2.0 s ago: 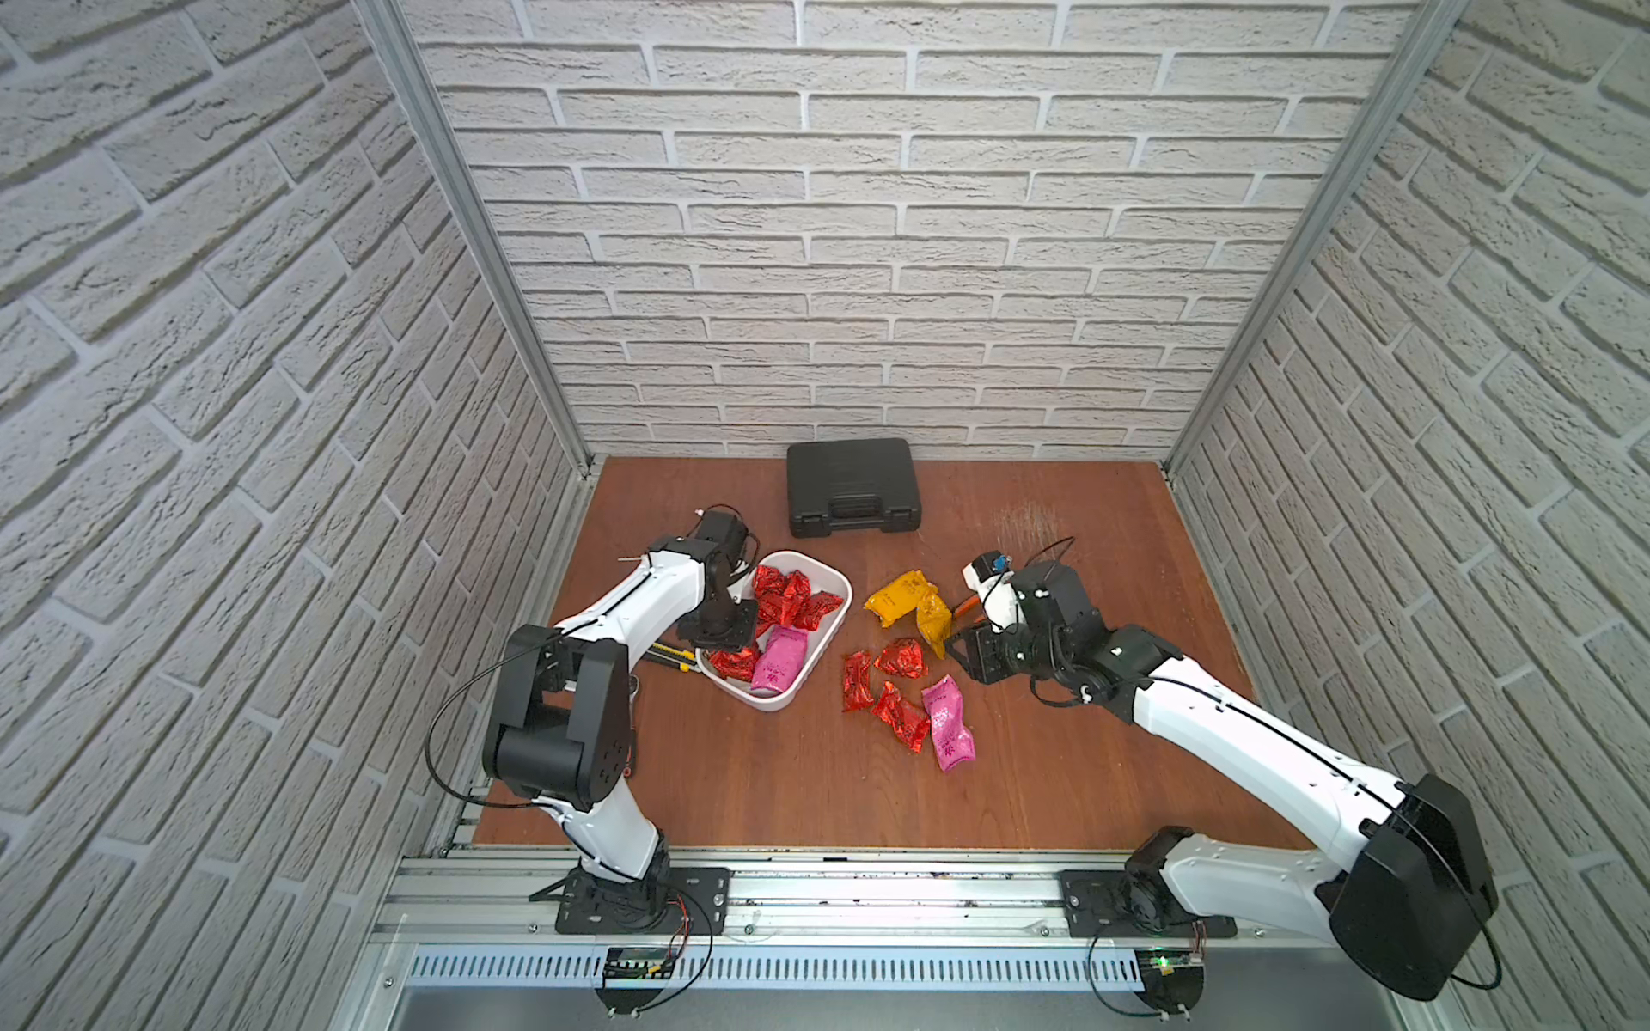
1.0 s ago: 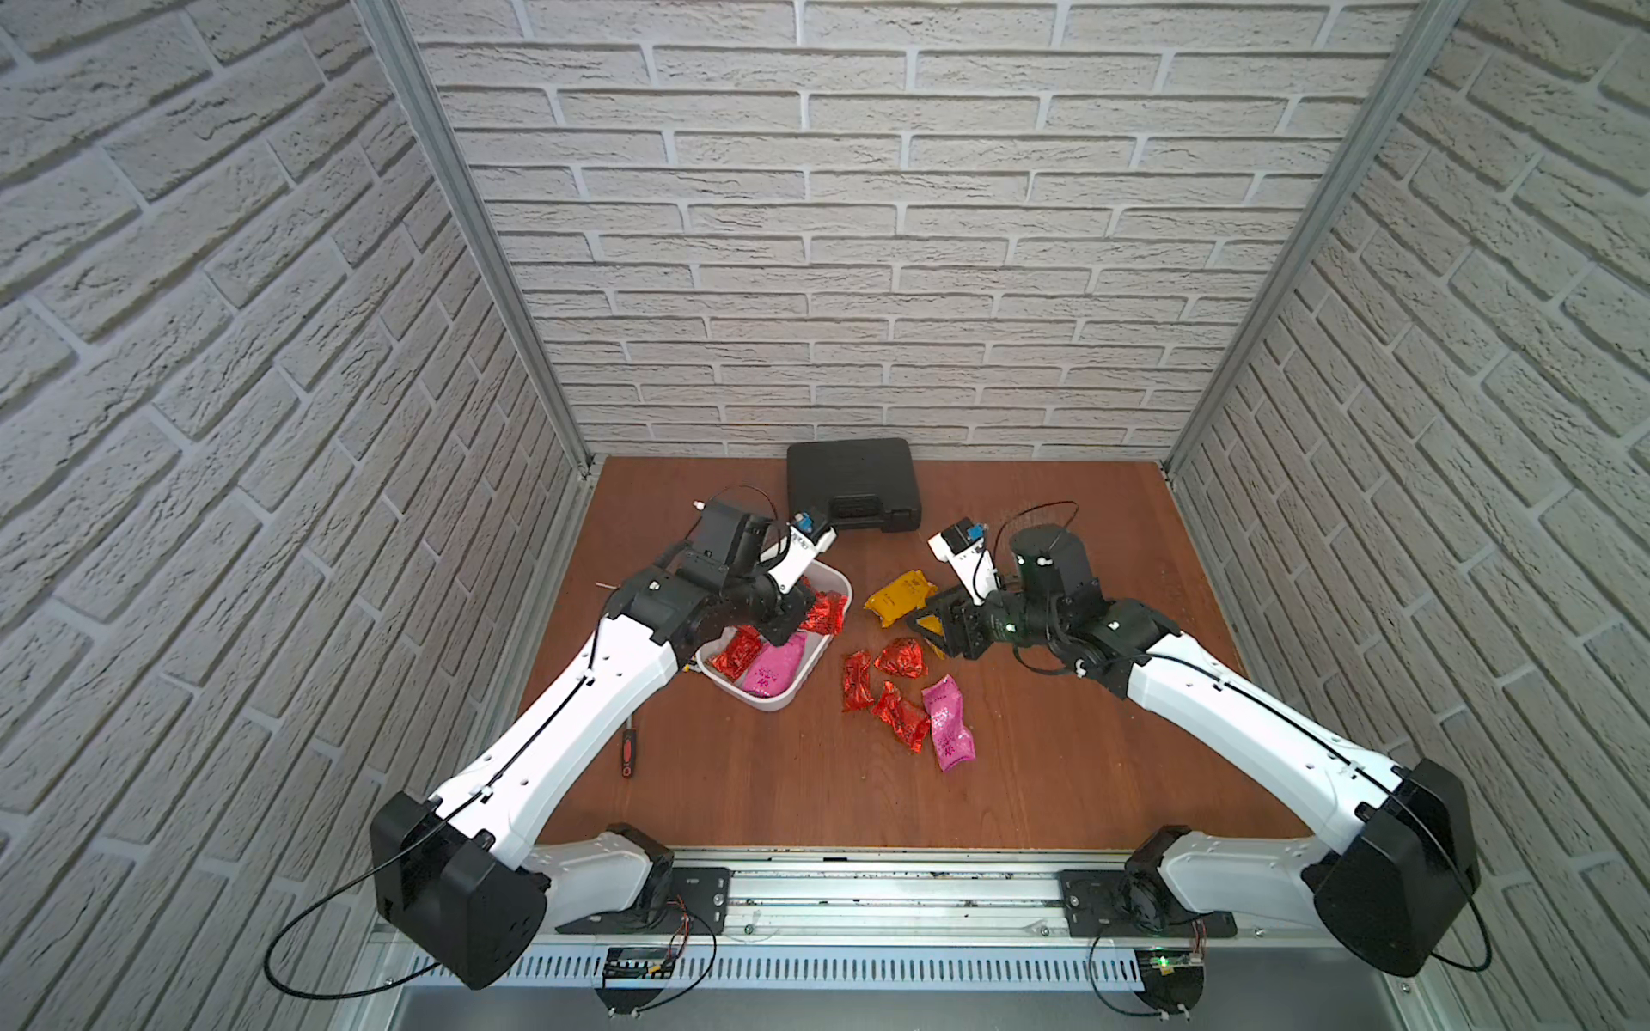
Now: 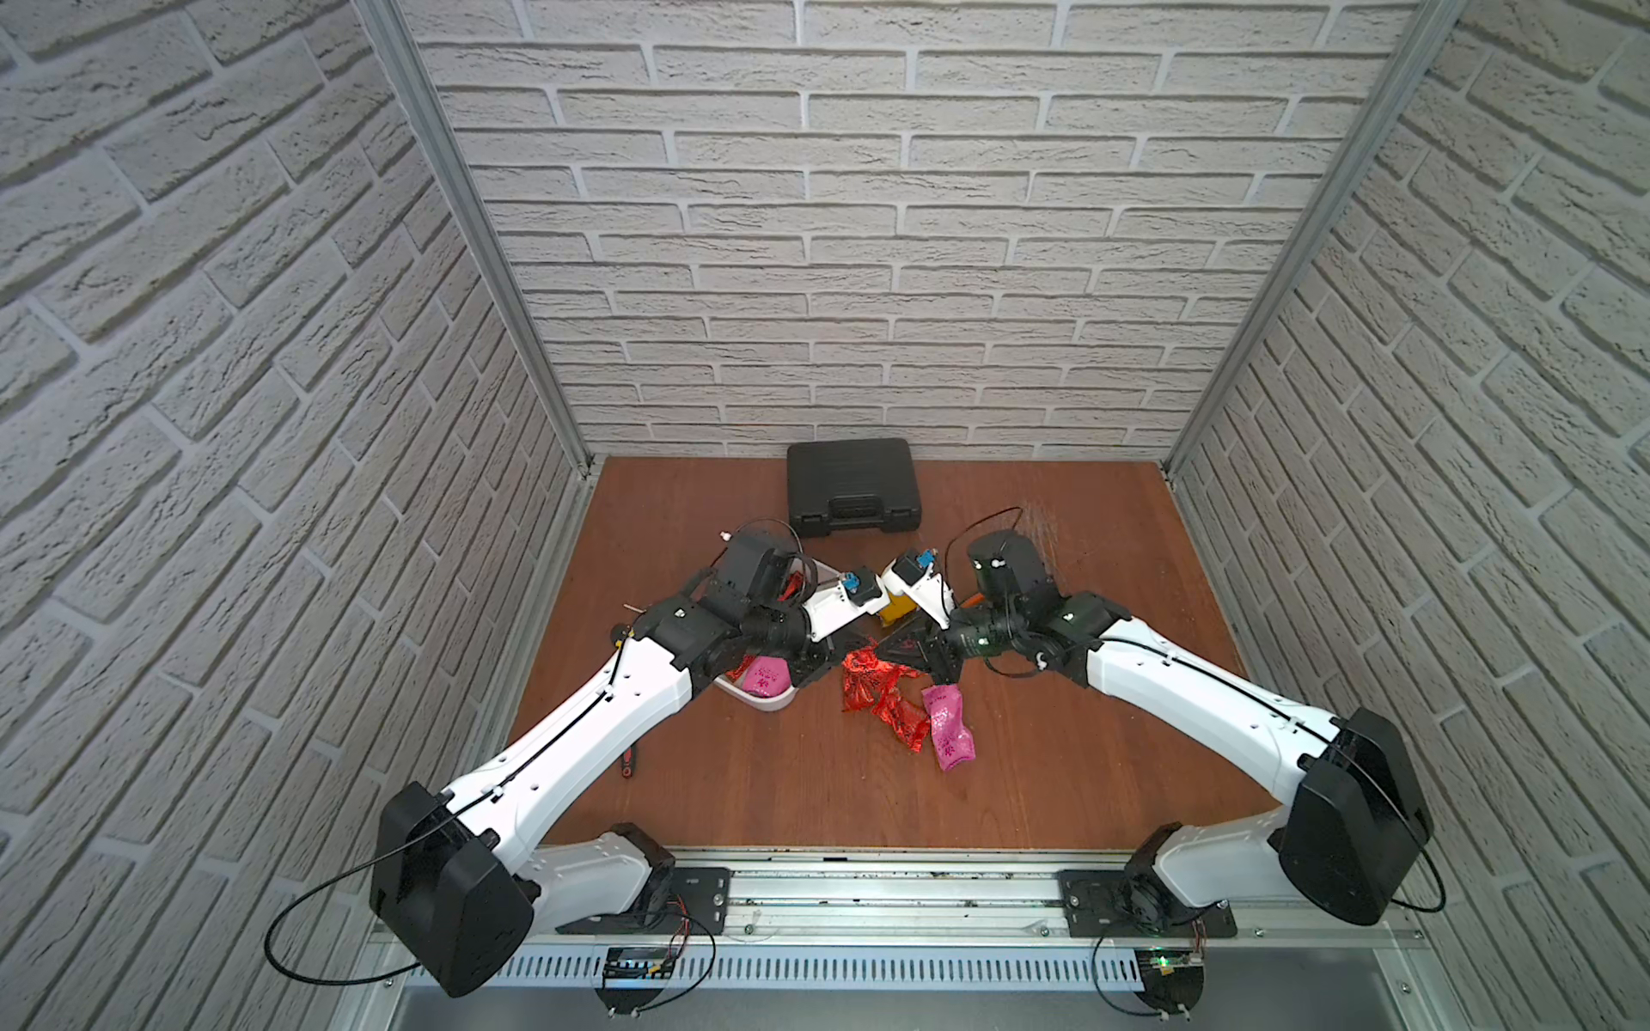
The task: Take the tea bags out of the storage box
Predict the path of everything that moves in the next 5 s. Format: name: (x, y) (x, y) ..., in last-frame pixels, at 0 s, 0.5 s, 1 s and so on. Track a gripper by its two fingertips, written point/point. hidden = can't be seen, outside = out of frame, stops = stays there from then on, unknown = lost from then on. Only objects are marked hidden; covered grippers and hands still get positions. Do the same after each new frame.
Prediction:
red tea bag: (876, 665) (951, 678) (989, 690) stops
red tea bag: hidden hidden hidden (772, 612) (771, 613) (770, 614) (768, 619) (769, 616) (777, 603) (827, 593) (889, 644)
robot's left gripper: (866, 641)/(866, 642) (792, 563)/(847, 601) (736, 613)/(785, 594) (730, 632)/(762, 612) (727, 631)/(752, 609) (735, 629)/(753, 609) (740, 619)/(741, 618) (719, 626)/(720, 625) (711, 607)/(712, 607) (820, 576)/(821, 576) (883, 621)/(884, 621)
robot's right gripper: (877, 654)/(878, 652) (929, 657)/(930, 656) (1001, 685)/(1002, 685) (1000, 668)/(1030, 675) (1003, 658)/(1033, 664) (1004, 653)/(1034, 660) (1003, 650)/(1032, 656) (1000, 642)/(1028, 648) (993, 632)/(1019, 637) (946, 611)/(966, 607) (906, 637)/(917, 623)

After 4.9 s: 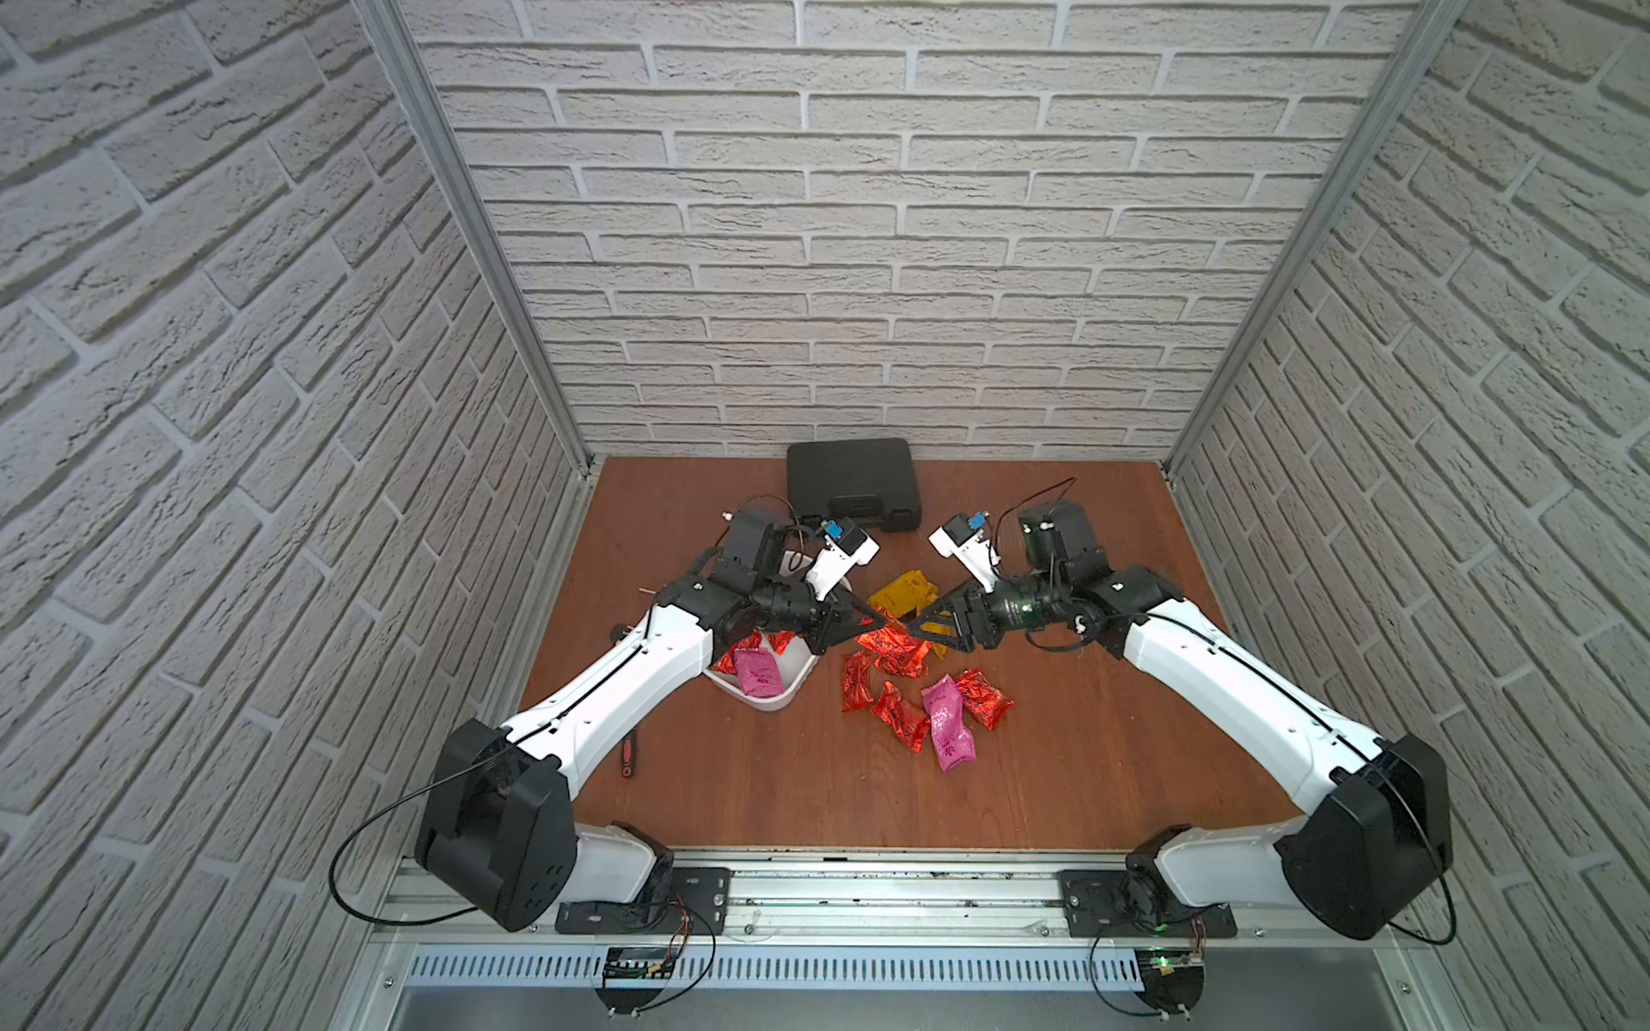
red tea bag: (890, 644) (888, 644) (897, 646) (985, 657) (1015, 669) stops
pink tea bag: (758, 670) (758, 670) (758, 670) (758, 670) (758, 670) (760, 670) (765, 668) (766, 653) (795, 591) (854, 569) (912, 546)
robot's left gripper: (882, 621)/(882, 622) (884, 626)/(885, 627) (882, 621)/(886, 628) (765, 570)/(813, 568) (708, 670)/(745, 638) (742, 693)/(769, 661) (752, 690)/(766, 672) (754, 676)/(755, 675) (796, 604)/(797, 603) (895, 563)/(896, 563) (923, 560)/(924, 560)
robot's right gripper: (910, 630)/(922, 617) (901, 640)/(911, 629) (901, 634)/(902, 633) (1013, 655)/(1014, 655) (1017, 666)/(1033, 669) (1028, 633)/(1059, 641) (1033, 637)/(1064, 645) (1035, 628)/(1065, 636) (1003, 591)/(1026, 606) (959, 564)/(979, 588) (946, 529)/(956, 542)

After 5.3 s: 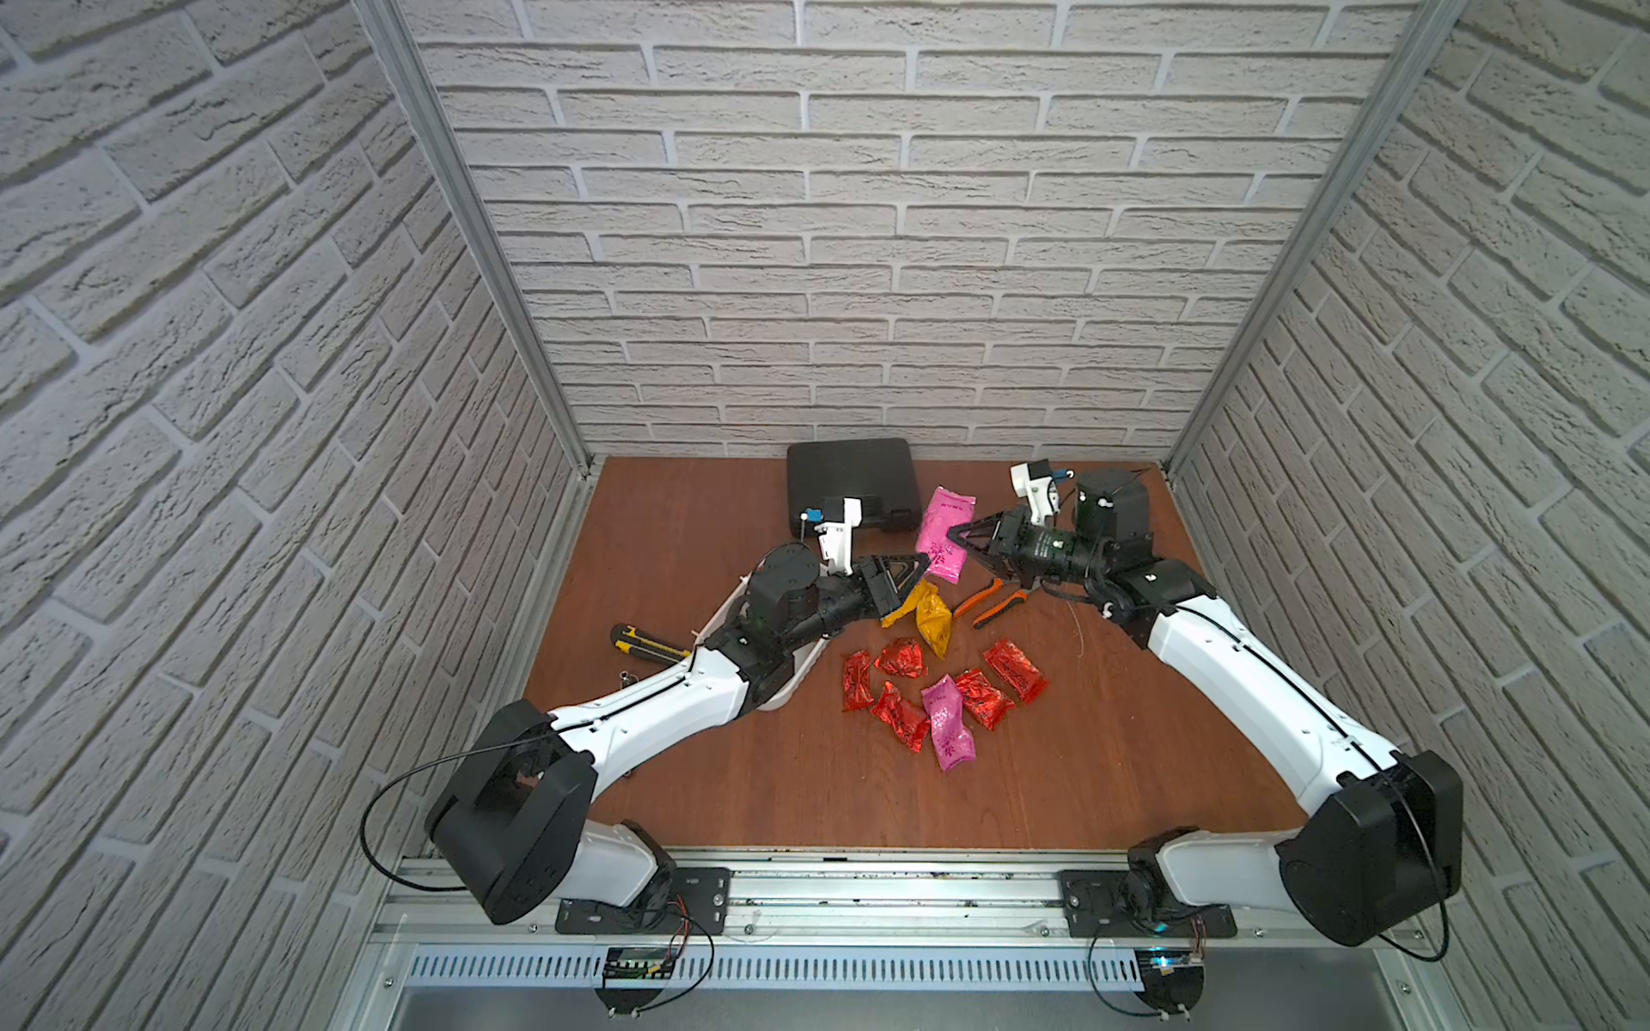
pink tea bag: (944, 534) (916, 616) (888, 699) (866, 766) stops
red tea bag: hidden hidden hidden (776, 624) hidden hidden hidden hidden (763, 595) (832, 593) (877, 588)
robot's left gripper: (914, 564)/(928, 561) (809, 593)/(847, 575) (740, 639)/(778, 613) (685, 654)/(722, 623) (662, 628)/(701, 604) (672, 619)/(707, 598) (679, 609)/(710, 593) (682, 607)/(713, 592) (691, 600)/(724, 595) (717, 585)/(740, 585) (728, 603)/(739, 604)
robot's right gripper: (948, 534)/(951, 537) (941, 643)/(942, 644) (900, 764)/(902, 764) (862, 747)/(888, 737) (792, 648)/(815, 634) (765, 632)/(785, 619) (766, 629)/(775, 623) (764, 621)/(765, 620) (765, 597)/(767, 596) (855, 589)/(856, 588) (880, 578)/(881, 578)

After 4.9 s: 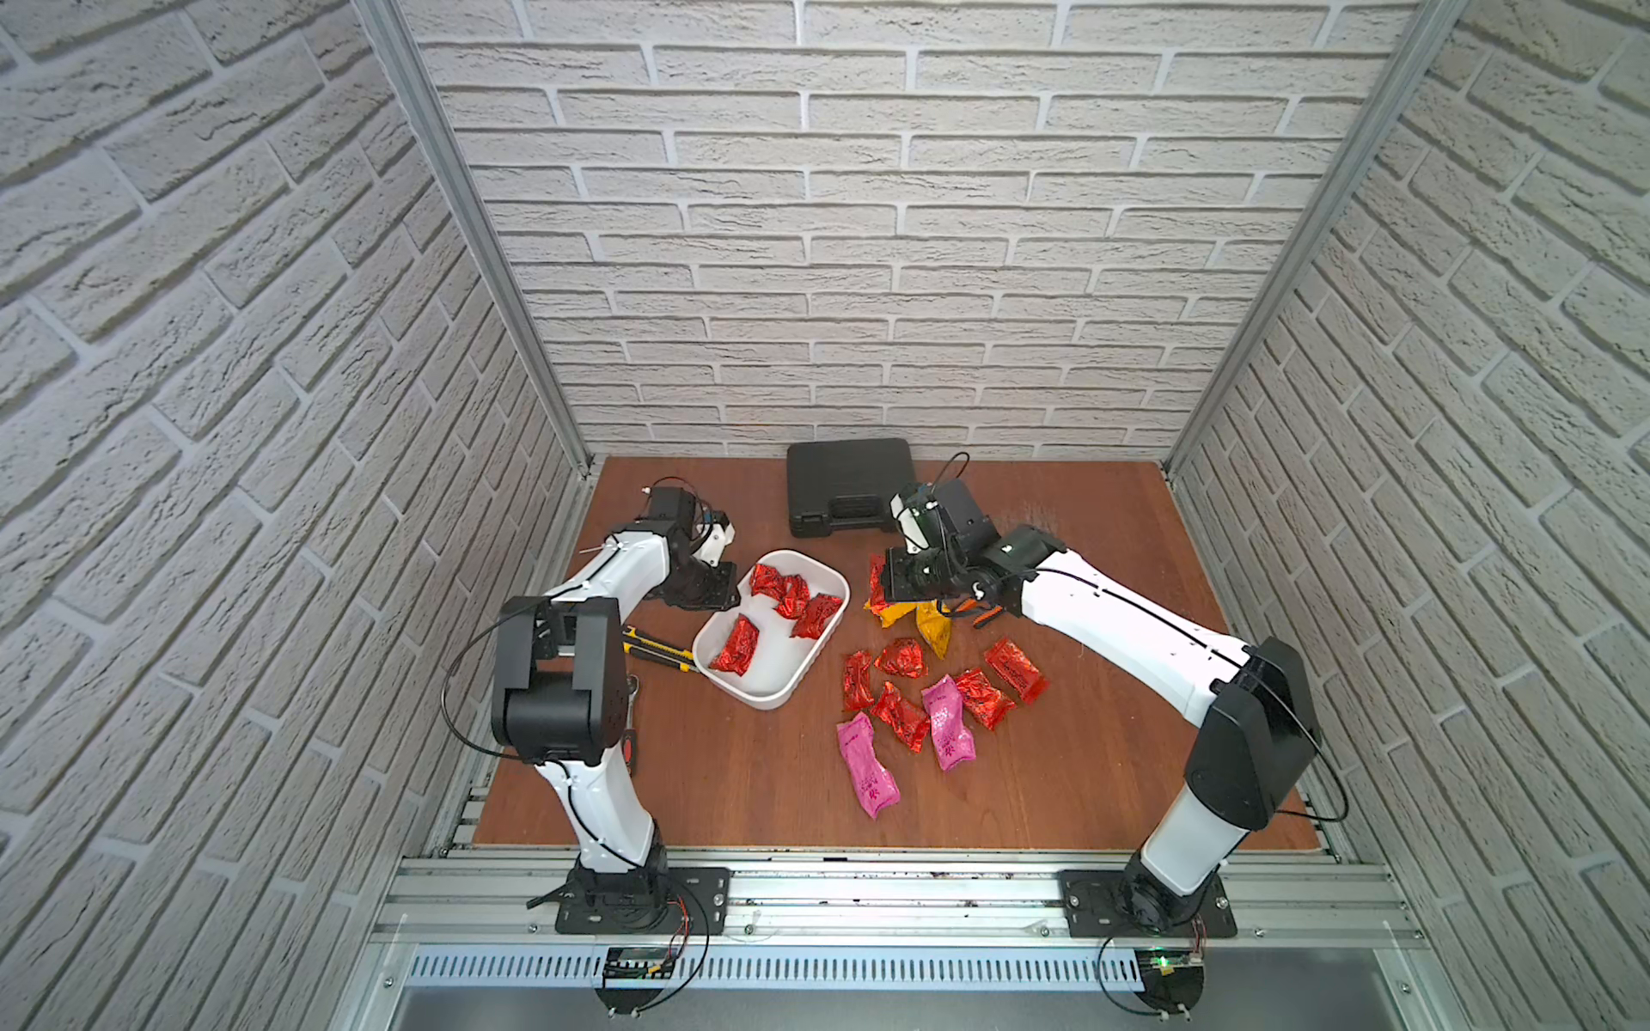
red tea bag: (879, 583) (866, 611) (861, 619) (861, 619) hidden (864, 619) stops
red tea bag: (735, 644) (740, 652) (742, 657) (742, 657) (742, 657) (750, 634) (866, 603) (846, 634) stops
red tea bag: (766, 583) (748, 588) (742, 593) (742, 593) (742, 593) (742, 593) (742, 593) (742, 593) hidden hidden (740, 603)
robot's left gripper: (727, 602)/(741, 602) (723, 618)/(728, 618) (708, 624)/(728, 621) (665, 637)/(693, 618) (651, 654)/(676, 630) (645, 636)/(673, 616) (677, 609)/(705, 594) (705, 614)/(737, 598) (753, 592)/(785, 585) (753, 593)/(777, 591) (770, 587)/(771, 586)
robot's right gripper: (885, 577)/(886, 577) (861, 594)/(862, 594) (843, 595)/(866, 593) (742, 632)/(767, 622) (741, 639)/(749, 637) (759, 604)/(760, 604) (877, 577)/(878, 577) (849, 612)/(862, 610) (881, 590)/(902, 589) (908, 604)/(930, 604) (922, 594)/(945, 594)

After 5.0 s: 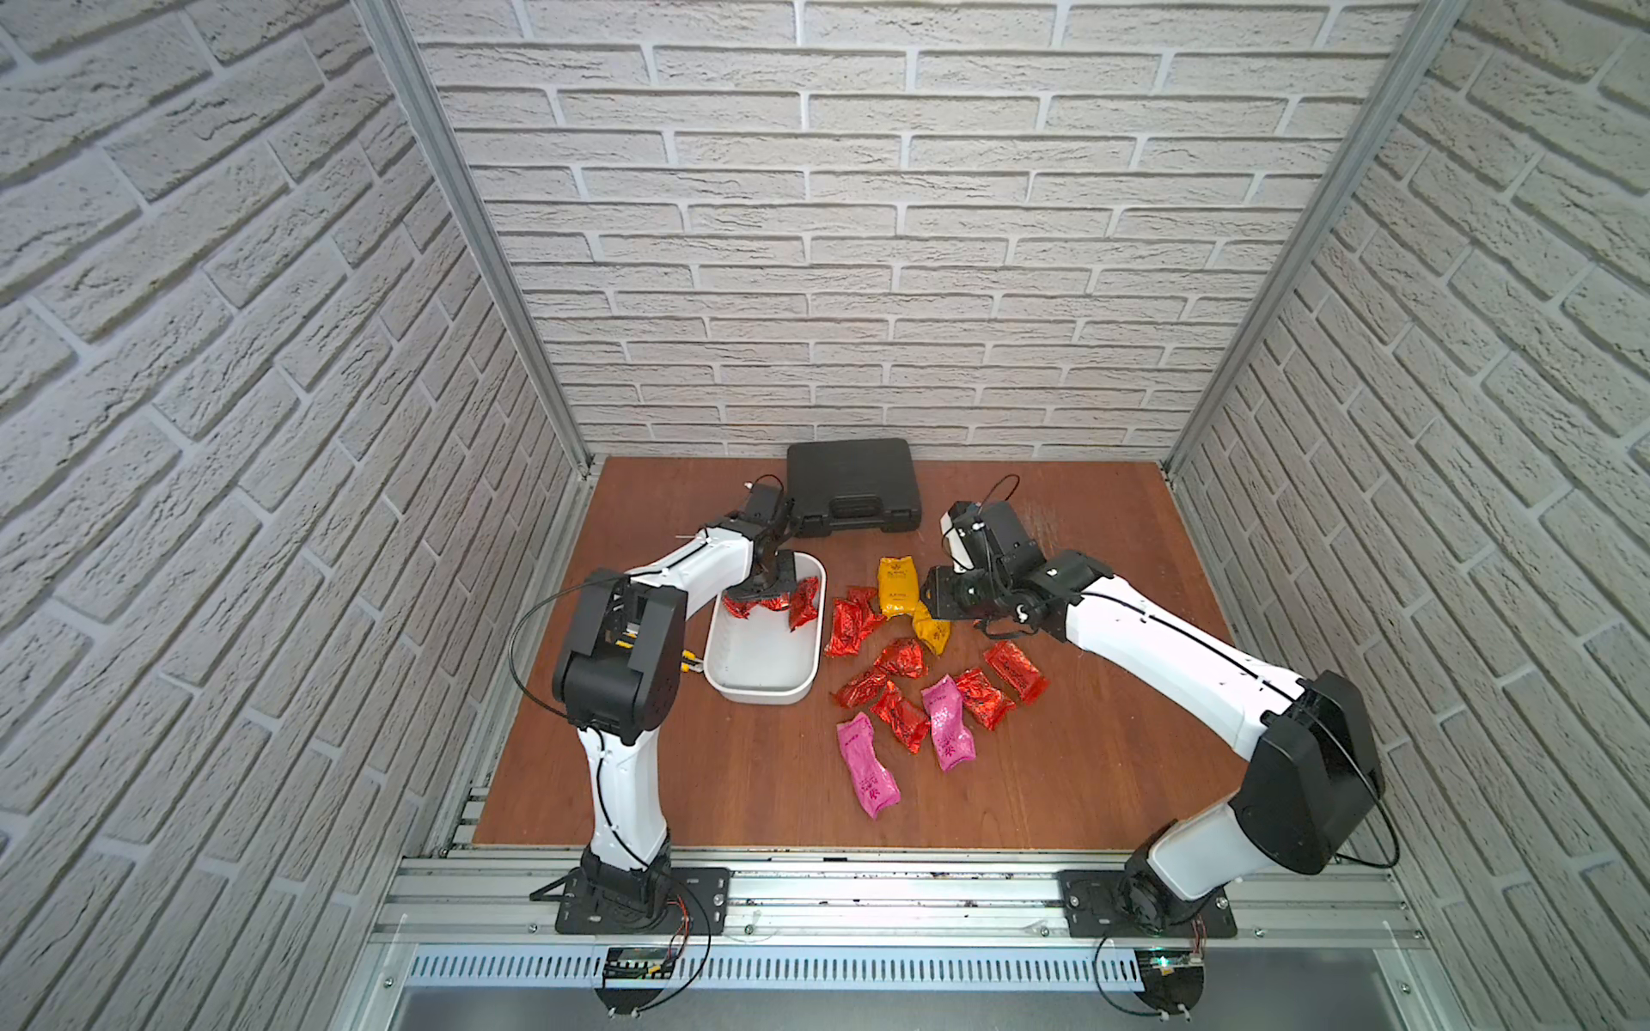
red tea bag: (776, 598) hidden (851, 559) (846, 562) (848, 559) hidden hidden (848, 559) (848, 559) hidden hidden
robot's left gripper: (771, 586)/(771, 586) (816, 538)/(817, 538) (850, 546)/(850, 546) (838, 539)/(866, 541) (706, 520)/(739, 509) (646, 616)/(675, 596) (645, 626)/(674, 605) (648, 629)/(677, 608) (655, 623)/(684, 603) (689, 613)/(717, 595) (746, 615)/(774, 600)
robot's right gripper: (923, 593)/(946, 593) (939, 611)/(963, 612) (969, 606)/(994, 608) (975, 613)/(1000, 616) (855, 602)/(879, 600) (785, 598)/(808, 595) (793, 602)/(815, 598) (794, 592)/(809, 590) (795, 594)/(796, 594) (805, 561)/(806, 561) (885, 612)/(886, 612)

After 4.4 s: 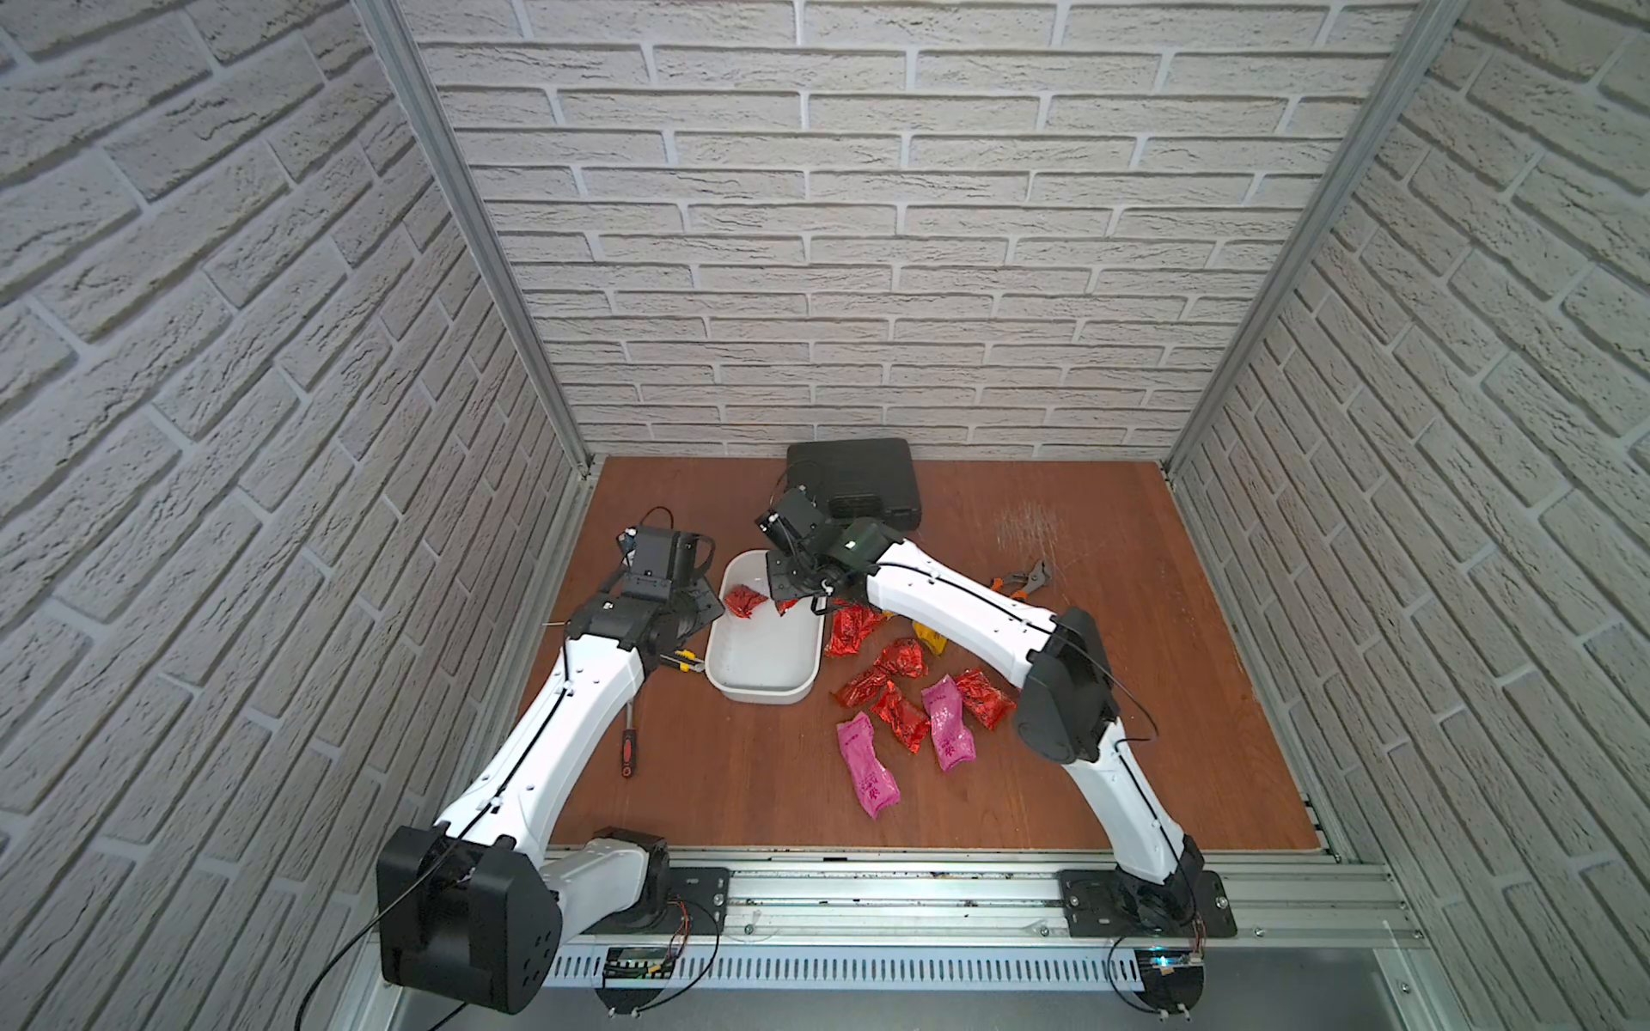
red tea bag: (792, 593) (823, 614) (855, 636) (871, 647) (869, 647) (869, 647) (869, 647) (869, 647) (869, 647) (869, 647) hidden
red tea bag: (742, 601) hidden hidden hidden (768, 590) (779, 574) (802, 578) (815, 588) (819, 605) (833, 624) (818, 740)
robot's left gripper: (679, 615)/(708, 596) (738, 614)/(766, 599) (746, 618)/(774, 602) (724, 609)/(754, 591) (737, 604)/(750, 595) (745, 593)/(746, 592) (775, 588)/(775, 587) (801, 605)/(801, 604) (804, 621)/(804, 620) (771, 654)/(797, 618) (651, 666)/(688, 627)
robot's right gripper: (792, 571)/(793, 571) (886, 599)/(887, 599) (868, 618)/(891, 620) (888, 592)/(916, 594) (908, 592)/(935, 593) (932, 582)/(959, 584) (878, 594)/(915, 604) (835, 592)/(863, 608) (824, 580)/(845, 597) (841, 604)/(843, 606) (817, 717)/(820, 715)

